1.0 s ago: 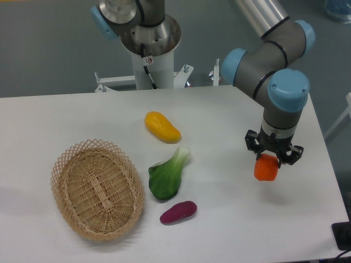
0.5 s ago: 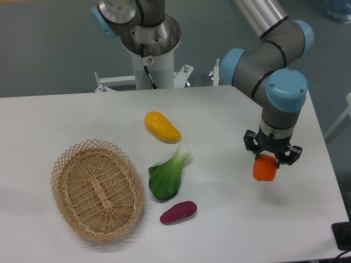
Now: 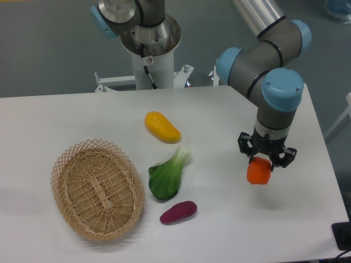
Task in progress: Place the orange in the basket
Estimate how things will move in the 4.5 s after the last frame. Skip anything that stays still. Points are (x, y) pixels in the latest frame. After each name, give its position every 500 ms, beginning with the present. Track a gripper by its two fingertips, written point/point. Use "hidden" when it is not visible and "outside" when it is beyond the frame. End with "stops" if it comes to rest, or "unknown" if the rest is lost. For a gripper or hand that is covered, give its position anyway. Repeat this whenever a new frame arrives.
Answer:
orange: (259, 171) (237, 182) (208, 193) (172, 200) (137, 204) (113, 203) (116, 201) (122, 198) stops
robot gripper: (251, 164)/(271, 172) (229, 175)/(249, 183) (200, 185)/(220, 194) (165, 192)/(183, 202) (131, 196)/(148, 207) (107, 195)/(123, 206) (128, 187)/(151, 202) (157, 179)/(188, 196) (213, 165)/(245, 181) (250, 150)/(283, 165)

